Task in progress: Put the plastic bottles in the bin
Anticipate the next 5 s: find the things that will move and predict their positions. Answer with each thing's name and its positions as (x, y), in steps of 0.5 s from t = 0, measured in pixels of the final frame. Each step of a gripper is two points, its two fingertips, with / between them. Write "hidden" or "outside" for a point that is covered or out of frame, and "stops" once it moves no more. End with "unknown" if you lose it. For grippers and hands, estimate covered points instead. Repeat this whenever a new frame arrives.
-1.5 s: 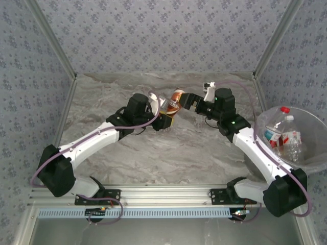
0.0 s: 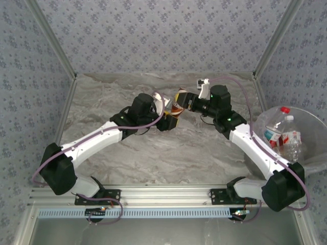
brown coffee bottle: (178, 105) (181, 106) (184, 107) (220, 96) (273, 105) (315, 122) (311, 132) (311, 141) stops
robot's left gripper: (171, 116)/(178, 120) (170, 114)/(182, 122) (154, 110)/(169, 116) (126, 110)/(143, 107) (126, 111)/(142, 107) (129, 108)/(145, 105) (133, 109)/(148, 105) (134, 109)/(149, 104) (133, 108)/(148, 104) (118, 107)/(134, 101) (80, 118)/(98, 108)
robot's right gripper: (176, 96)/(182, 98) (178, 97)/(183, 99) (183, 98)/(189, 99) (217, 88)/(227, 89) (272, 94)/(286, 97) (308, 107)/(322, 113) (312, 124)/(325, 129) (304, 123)/(323, 129) (282, 104)/(308, 110) (228, 93)/(251, 95) (212, 107)/(232, 106)

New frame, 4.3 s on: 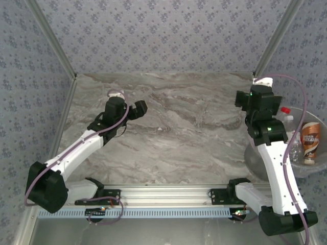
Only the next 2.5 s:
robot's left gripper: (127, 109)/(143, 104) (94, 110)/(111, 101) (75, 129)/(93, 120) (85, 121)/(103, 117) stops
robot's right gripper: (246, 93)/(271, 97) (216, 100)/(237, 100) (211, 114)/(229, 113) (211, 118)/(228, 116) (213, 117)/(230, 115) (217, 118)/(234, 118)

